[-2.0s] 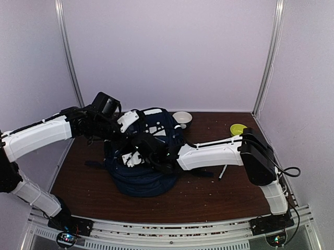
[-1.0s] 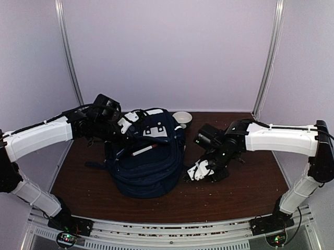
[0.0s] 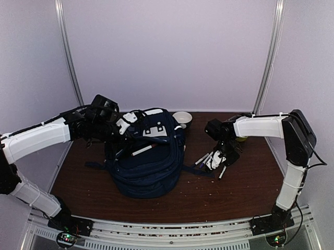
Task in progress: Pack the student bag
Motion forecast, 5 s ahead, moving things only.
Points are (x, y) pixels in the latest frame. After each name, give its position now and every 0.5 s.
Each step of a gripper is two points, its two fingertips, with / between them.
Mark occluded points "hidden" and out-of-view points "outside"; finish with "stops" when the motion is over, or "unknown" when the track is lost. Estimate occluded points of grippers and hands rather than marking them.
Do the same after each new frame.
white marker with black cap: (223, 171) (223, 171) (223, 175) (222, 178) (221, 182) (222, 182) (221, 181) hidden hidden hidden hidden
robot's right gripper: (228, 165)/(223, 160) (230, 169)/(226, 165) (230, 171)/(227, 168) (228, 175)/(227, 172) (223, 185)/(223, 180) (224, 182)/(224, 180) (216, 177)/(216, 176) (158, 144)/(158, 142) (137, 163)/(136, 161) (138, 161)/(137, 160) (140, 155)/(139, 152)

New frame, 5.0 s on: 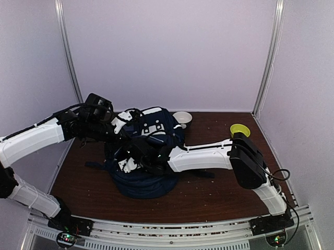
robot's right gripper: (140, 155)/(139, 151) (143, 158)/(141, 149) (163, 181)/(161, 171) (210, 167)/(209, 161) (212, 157)/(211, 152) (209, 157)/(208, 153) (210, 159)/(208, 156) (211, 163)/(209, 158) (212, 164)/(210, 160) (210, 161)/(208, 156) (211, 163)/(209, 159)

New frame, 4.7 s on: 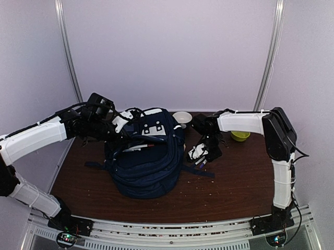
navy blue backpack: (145, 155) (145, 155) (145, 155) (145, 155) (145, 155) (145, 155) (145, 155) (145, 155) (145, 155) (151, 160) (160, 170)
white marker with purple cap: (207, 160) (212, 165) (216, 170) (214, 168) (213, 166) hidden hidden hidden hidden hidden hidden
robot's right gripper: (210, 161)/(208, 157) (212, 165)/(211, 161) (217, 174)/(216, 170) (217, 174)/(217, 172) (216, 171)/(217, 170) (187, 154)/(187, 152) (151, 162)/(151, 161) (142, 156)/(142, 155) (144, 147)/(144, 145) (149, 153)/(147, 146) (166, 167)/(164, 157)

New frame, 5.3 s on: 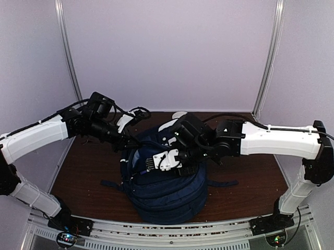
navy blue backpack: (164, 174) (152, 172) (139, 169) stops
white marker with purple cap: (152, 169) hidden hidden (128, 163) stops
white marker with blue cap: hidden hidden (199, 161) hidden (199, 161) (199, 161) (199, 162) (204, 165) (209, 170) (209, 171) (201, 162)
robot's left gripper: (139, 144)/(140, 145) (116, 131)/(116, 132) (120, 140)/(121, 140) (120, 140)/(121, 141) (117, 139)/(118, 139) stops
robot's right gripper: (167, 172)/(165, 162) (146, 151)/(145, 142) (134, 185)/(132, 182) (142, 190)/(137, 180) (198, 157)/(197, 151) (200, 159)/(198, 154) (202, 163)/(201, 158) (204, 164)/(203, 161) (211, 173)/(211, 171) (210, 173)/(210, 172) (208, 166)/(208, 165)

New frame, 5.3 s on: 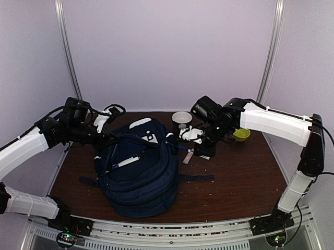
white marker with blue cap: (194, 152) hidden hidden hidden (130, 164) stops
pink highlighter: (188, 156) (188, 156) hidden hidden (188, 156) (188, 156) (188, 156) (188, 156) (189, 158) (194, 166) (195, 172)
robot's right gripper: (195, 155)/(195, 154) (147, 157)/(147, 156) (137, 163)/(137, 161) (137, 165)/(135, 158) (166, 153)/(162, 145) (193, 162)/(189, 154) (195, 161)/(190, 153) (192, 158)/(187, 150) (192, 161)/(188, 153) (201, 171)/(197, 164) (203, 177)/(202, 170)

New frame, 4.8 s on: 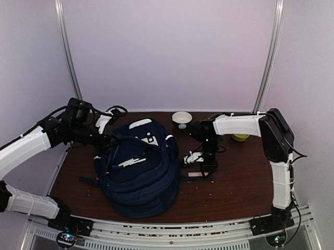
navy blue backpack: (138, 168) (138, 168) (138, 168) (138, 168) (138, 168) (138, 168) (138, 168) (138, 168) (138, 168) (140, 167) (144, 165)
pink highlighter: (197, 174) (193, 170) (190, 162) (188, 153) (181, 150) hidden hidden hidden (135, 168) hidden hidden
robot's left gripper: (120, 141)/(120, 142) (120, 141)/(120, 142) (120, 141)/(120, 142) (120, 141)/(120, 142) (120, 141)/(120, 142) (120, 141)/(120, 142) (120, 141)/(120, 142) (120, 142)/(121, 143) (140, 162)/(141, 162) (150, 161)/(150, 162) (129, 164)/(134, 170)
robot's right gripper: (205, 178)/(203, 171) (196, 172)/(196, 165) (195, 176)/(195, 170) (199, 165)/(199, 161) (158, 163)/(156, 157) (144, 177)/(141, 172) (136, 171)/(134, 165) (147, 170)/(143, 159) (180, 197)/(176, 186) (185, 176)/(184, 167) (189, 175)/(188, 167)

